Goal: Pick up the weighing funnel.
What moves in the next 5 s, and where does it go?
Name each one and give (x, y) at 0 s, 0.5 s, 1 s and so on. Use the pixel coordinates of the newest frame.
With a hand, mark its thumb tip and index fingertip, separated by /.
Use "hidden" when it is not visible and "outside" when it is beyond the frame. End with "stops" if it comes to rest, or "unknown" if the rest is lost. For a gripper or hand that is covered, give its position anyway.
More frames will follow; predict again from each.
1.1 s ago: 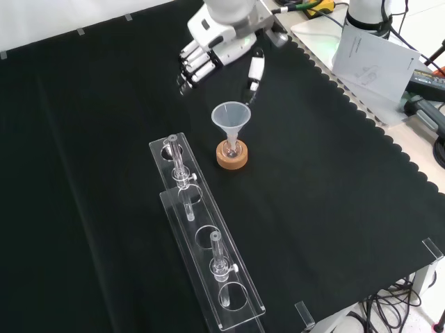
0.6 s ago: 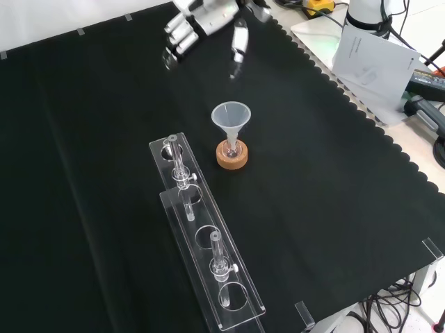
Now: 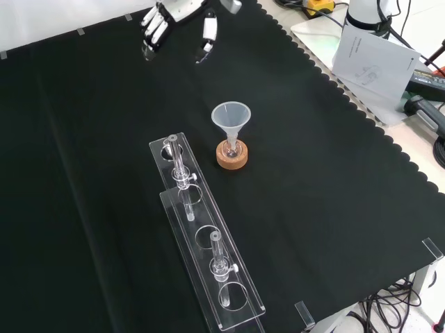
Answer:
white five-fingered robot hand: (197, 62)/(148, 60) (193, 81)/(147, 82) (189, 100)/(146, 104) (188, 119)/(147, 125) (189, 133)/(150, 138) (191, 140)/(152, 144) (192, 143)/(153, 147) (192, 145)/(153, 148) (193, 147)/(153, 151) stops

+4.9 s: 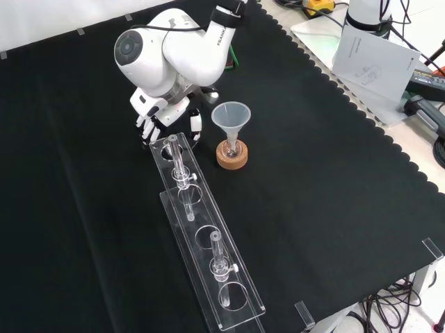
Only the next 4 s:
small glass weighing funnel: (172, 152) (172, 152) (172, 152) (172, 152) (174, 151) (175, 151) (173, 144) (166, 128) (161, 115)
white five-fingered robot hand: (191, 148)/(154, 151) (191, 149)/(154, 153) (190, 149)/(154, 153) (189, 150)/(155, 153) (189, 151)/(158, 154) (189, 152)/(160, 155) (186, 146)/(160, 149) (180, 130)/(153, 129) (175, 118)/(147, 114)

